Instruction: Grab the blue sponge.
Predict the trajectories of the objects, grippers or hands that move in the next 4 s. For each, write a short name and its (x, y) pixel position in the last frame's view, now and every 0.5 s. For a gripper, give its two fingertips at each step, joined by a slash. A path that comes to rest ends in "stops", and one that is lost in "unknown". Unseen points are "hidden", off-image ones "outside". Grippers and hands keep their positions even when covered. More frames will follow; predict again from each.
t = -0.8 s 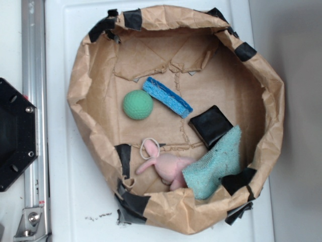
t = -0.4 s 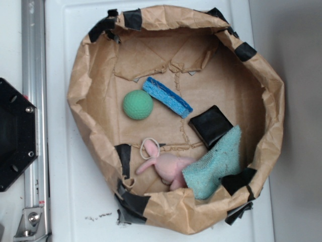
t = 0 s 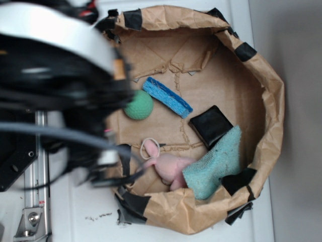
blue sponge: (168, 97) hidden hidden (168, 97) (168, 97) hidden hidden hidden (154, 108)
green ball: (138, 105) (138, 105) hidden (138, 105) (138, 105) (139, 106) (139, 107) (134, 119) (131, 127)
black square pouch: (212, 127) (212, 127) (218, 125) (221, 123) stops
robot's right gripper: (103, 72)/(111, 136) (189, 67)/(186, 116) (210, 90)/(196, 125) (187, 78)/(178, 119) (177, 66)/(169, 111) (177, 78)/(167, 119) (173, 82)/(167, 113) (175, 76)/(172, 105) (164, 91)/(168, 123)

